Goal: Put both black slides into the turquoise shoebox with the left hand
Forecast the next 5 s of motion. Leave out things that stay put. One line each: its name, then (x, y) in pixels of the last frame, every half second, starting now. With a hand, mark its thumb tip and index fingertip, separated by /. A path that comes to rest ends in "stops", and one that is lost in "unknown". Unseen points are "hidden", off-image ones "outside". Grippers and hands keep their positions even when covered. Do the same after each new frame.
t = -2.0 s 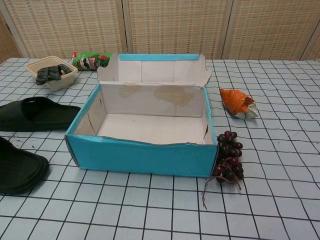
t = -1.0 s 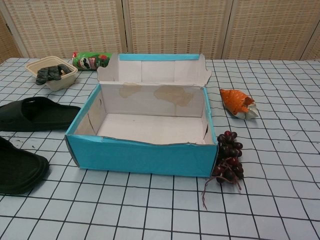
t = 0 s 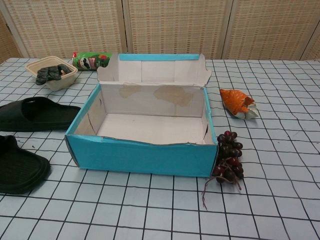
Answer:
black slide sandal: (12, 166) (13, 162) (9, 132) (16, 99) (62, 88) (125, 92) (144, 94) (148, 93) (151, 95) (139, 106) (138, 119)
turquoise shoebox: (147, 119) (147, 119) (147, 119) (147, 119) (147, 119) (147, 119) (147, 119) (147, 119) (147, 119) (138, 116) (135, 112)
left robot hand: outside outside outside outside (27, 104)/(46, 77) (85, 105)/(113, 81) (118, 99)/(139, 82) (127, 96)/(145, 81) (131, 97)/(149, 83) (122, 112)/(137, 97) (119, 128)/(137, 114)

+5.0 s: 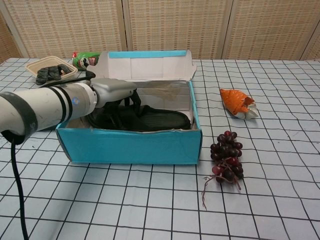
black slide sandal: (138, 119) (144, 118) (146, 116) stops
black slide sandal: (33, 116) (33, 116) (33, 116) (33, 116) (33, 116) (33, 116) (33, 116) (33, 109) (30, 89) (36, 75) (80, 78)
turquoise shoebox: (135, 112) (143, 111) (146, 113) stops
left robot hand: (119, 128)/(137, 114) (122, 125)/(148, 111) (118, 105)/(149, 69) (93, 74)/(115, 33) (21, 99)/(43, 60) (9, 121)/(32, 85) (11, 130)/(36, 100) (7, 120)/(30, 95) (1, 102)/(19, 75) (1, 91)/(27, 59) (43, 91)/(66, 59)

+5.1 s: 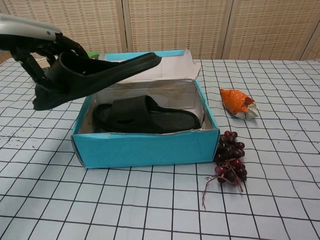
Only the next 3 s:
black slide sandal: (146, 116) (146, 116) (141, 119) (137, 120) (134, 121) (135, 121) (146, 113)
black slide sandal: (91, 79) (138, 94) (136, 111) (128, 123) (127, 132) (130, 136) (144, 127)
turquoise shoebox: (146, 113) (146, 113) (141, 115) (134, 117) (130, 116) (132, 117) (147, 109)
left robot hand: (54, 91)/(75, 60) (110, 101)/(125, 76) (112, 115)/(128, 94) (106, 126)/(126, 106) (100, 136)/(121, 116) (107, 140)/(125, 118) (110, 127)/(130, 110)

